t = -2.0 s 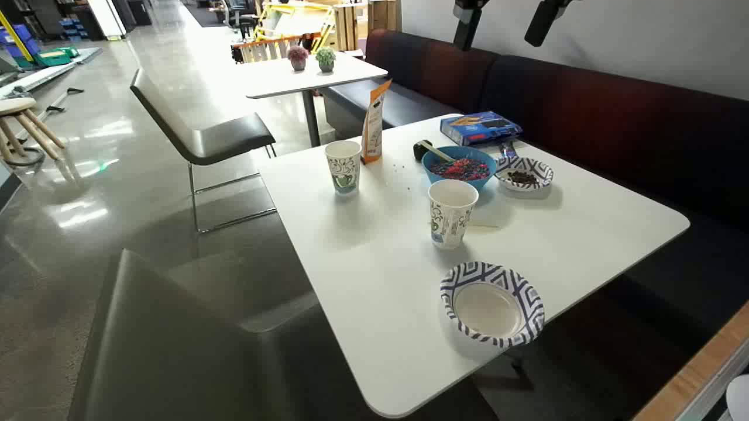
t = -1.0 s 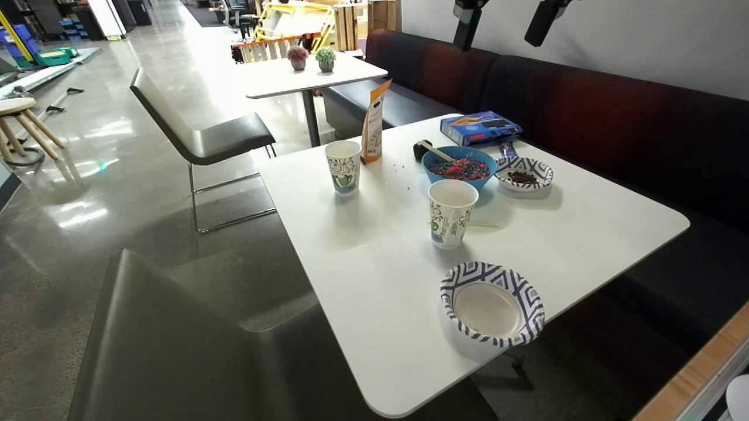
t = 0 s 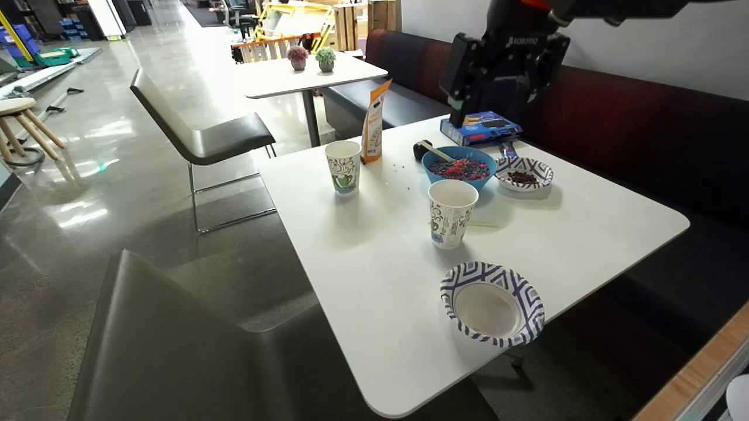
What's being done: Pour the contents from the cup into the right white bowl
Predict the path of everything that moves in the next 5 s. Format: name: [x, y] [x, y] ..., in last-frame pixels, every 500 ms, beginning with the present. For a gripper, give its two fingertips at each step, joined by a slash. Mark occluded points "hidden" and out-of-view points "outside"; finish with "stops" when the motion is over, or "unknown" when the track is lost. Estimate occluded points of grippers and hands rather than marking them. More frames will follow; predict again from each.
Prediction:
patterned paper cup: [451, 214] [451, 214] [451, 214] [451, 214] [448, 210] [436, 190] [447, 142] [481, 111] [499, 102] [525, 86] [550, 76]
gripper: [510, 118]/[458, 126] [486, 162]/[443, 173] [465, 184]/[427, 199] [441, 200]/[418, 212] [431, 211]/[428, 212] [419, 186]/[418, 186] [425, 123]/[424, 122] [482, 84]/[481, 83] [479, 86]/[477, 86] [508, 46]/[507, 45] [545, 57]/[543, 56]

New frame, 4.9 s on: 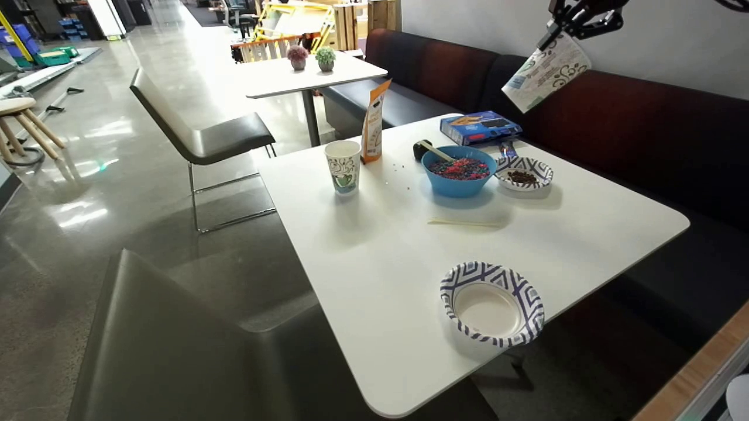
patterned paper cup: [548, 72] [560, 96] [551, 101] [546, 101] [536, 105] [531, 102] [526, 97] [522, 92] [518, 96] [492, 102] [441, 124]
gripper: [541, 52]/[540, 51] [558, 76]/[557, 74] [549, 84]/[548, 82] [545, 83]/[545, 82] [538, 89]/[538, 87] [529, 91]/[529, 90] [528, 83]/[528, 82] [527, 79]/[527, 78] [524, 83]/[524, 82] [500, 84]/[499, 82] [441, 98]/[440, 96]

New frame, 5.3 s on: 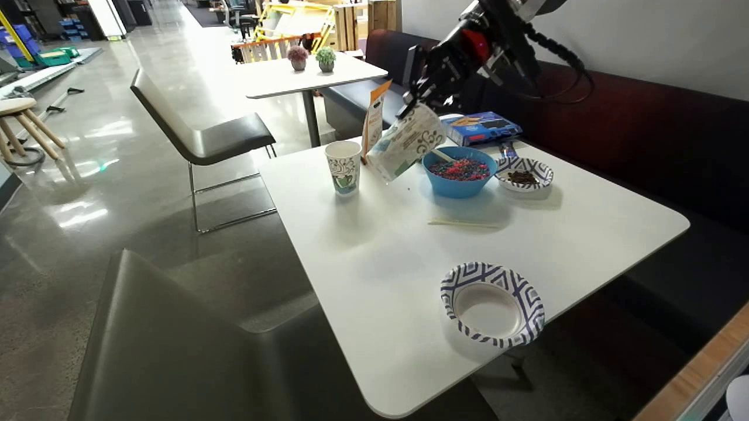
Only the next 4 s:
patterned paper cup: [406, 143] [400, 145] [393, 147] [380, 142] [362, 132] [344, 122] [343, 135] [344, 150] [344, 163]
gripper: [402, 123]/[401, 121] [389, 144]/[387, 143] [387, 141]/[386, 140] [370, 122]/[369, 122] [350, 116]/[349, 117] [331, 117]/[330, 118] [331, 119]/[319, 127] [356, 84]/[321, 102] [409, 58]/[367, 80]

